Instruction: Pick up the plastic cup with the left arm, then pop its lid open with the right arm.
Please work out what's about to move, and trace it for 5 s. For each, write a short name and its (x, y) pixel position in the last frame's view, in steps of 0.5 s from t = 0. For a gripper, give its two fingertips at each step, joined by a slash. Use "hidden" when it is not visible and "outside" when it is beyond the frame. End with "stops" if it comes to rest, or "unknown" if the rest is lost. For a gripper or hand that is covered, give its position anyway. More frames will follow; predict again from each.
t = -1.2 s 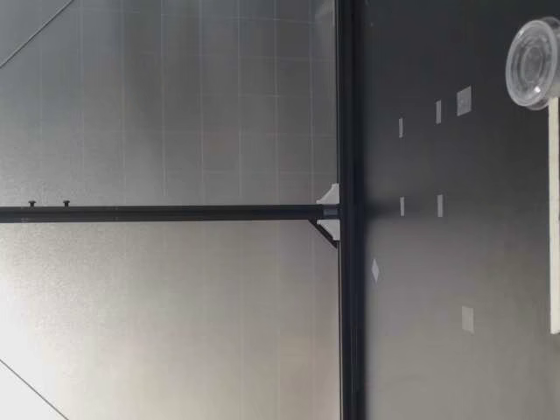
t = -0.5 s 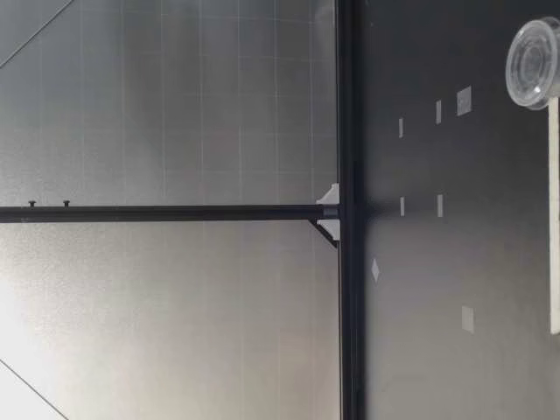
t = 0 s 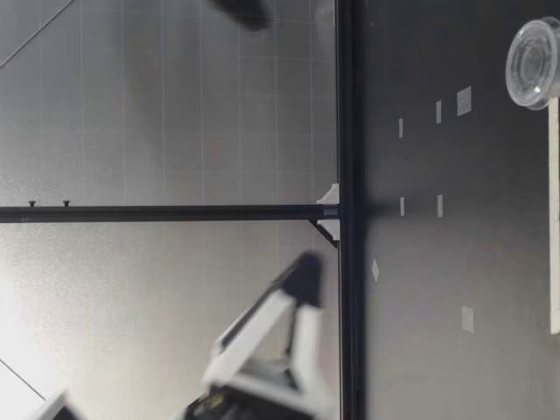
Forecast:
clear plastic cup with lid: (537, 64) (537, 64) (537, 64) (537, 64) (535, 65) (556, 56) (558, 57) (547, 52) (472, 52) (336, 93) (200, 134)
left gripper: (313, 254)/(304, 255) (458, 182)/(429, 185) (532, 136)/(496, 146) (558, 92)/(537, 112) (558, 68)/(522, 103) (558, 65)/(543, 86) (558, 59)/(557, 77) (558, 55)/(548, 73) (519, 52)/(478, 65) (377, 84)/(355, 93) (234, 115)/(233, 121)
right gripper: (262, 26)/(252, 24) (427, 30)/(408, 29) (490, 26)/(468, 28) (525, 24)/(501, 26) (543, 29)/(520, 28) (558, 23)/(544, 19) (558, 23)/(546, 19) (545, 22)/(528, 19) (455, 23)/(444, 25) (313, 53)/(344, 63) (171, 82)/(245, 100)

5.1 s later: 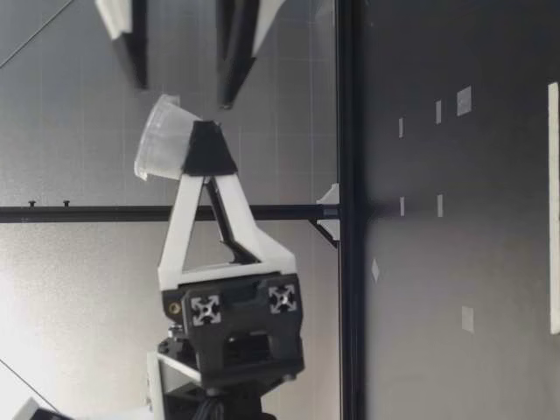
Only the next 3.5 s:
clear plastic cup with lid: (173, 142) (168, 160) (164, 165) stops
right gripper: (143, 88)/(225, 108) (52, 84)/(72, 85) (75, 57)/(54, 31) (99, 52)/(74, 20) (112, 51)/(90, 20) (115, 50)/(94, 19) (117, 50)/(95, 19) (122, 47)/(101, 18)

